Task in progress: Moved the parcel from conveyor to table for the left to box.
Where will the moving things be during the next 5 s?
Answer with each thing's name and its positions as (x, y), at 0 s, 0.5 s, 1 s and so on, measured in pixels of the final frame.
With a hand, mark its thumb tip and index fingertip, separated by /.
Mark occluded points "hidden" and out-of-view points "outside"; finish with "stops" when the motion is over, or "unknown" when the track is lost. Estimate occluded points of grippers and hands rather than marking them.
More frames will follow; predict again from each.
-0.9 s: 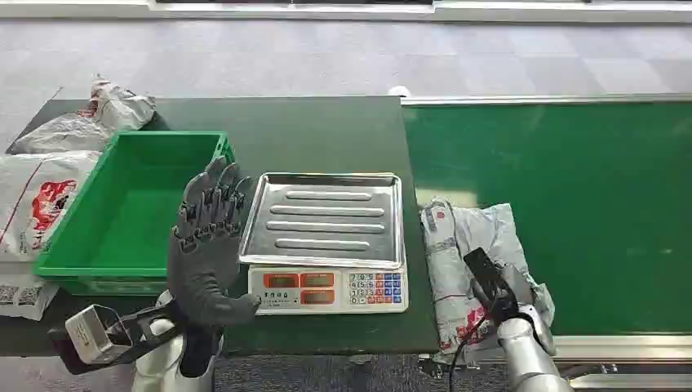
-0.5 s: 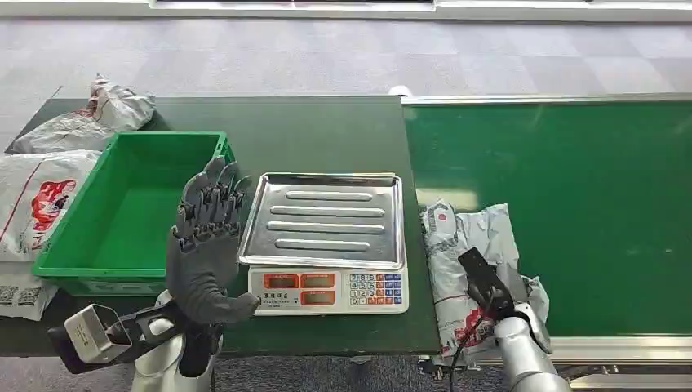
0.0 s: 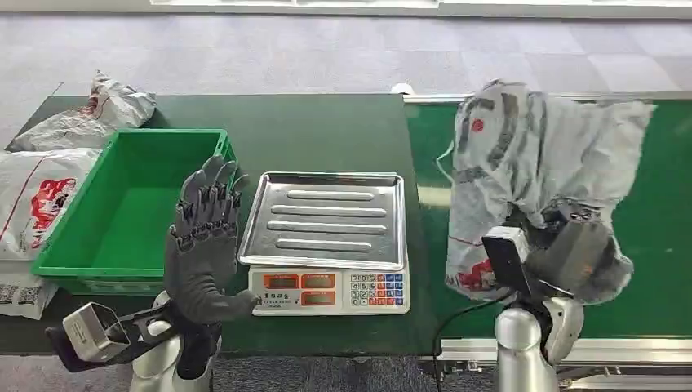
grey plastic parcel with red print: (544, 189) (629, 135) (337, 106) (320, 133) (335, 184) (333, 209) (333, 209) (333, 209) (335, 208) (342, 208) (345, 203)
left robot hand: (254, 298)/(245, 177) (251, 295)/(242, 174) (268, 292)/(264, 165) (273, 292)/(268, 166) (281, 294)/(276, 169) (286, 296)/(278, 173) (293, 269)/(263, 171) (287, 227)/(255, 152) (294, 215)/(295, 156) (314, 222)/(328, 186) (322, 217)/(330, 194)
right robot hand: (523, 217)/(555, 207) (649, 222)/(679, 200) (368, 157)/(398, 125) (339, 162)/(368, 128) (317, 164)/(340, 122) (321, 182)/(350, 130) (427, 169)/(523, 105) (559, 171)/(651, 171) (599, 162)/(690, 196) (572, 151)/(690, 166) (558, 149)/(690, 157)

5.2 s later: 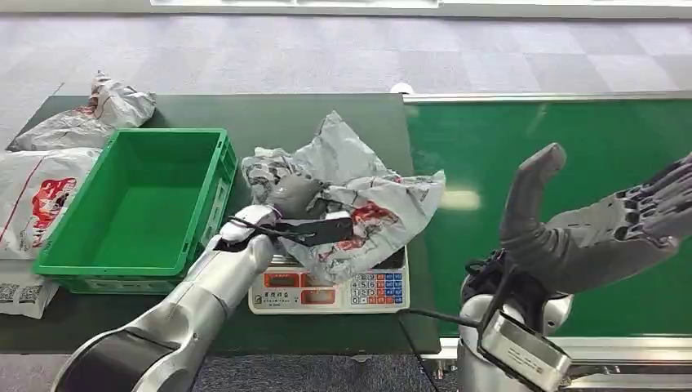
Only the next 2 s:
grey plastic parcel with red print: (344, 199) (200, 109) (95, 188) stops
left robot hand: (322, 212)/(329, 192) (195, 122)/(181, 103) (106, 192)/(82, 171) (97, 199)/(58, 165) (32, 225)/(2, 201)

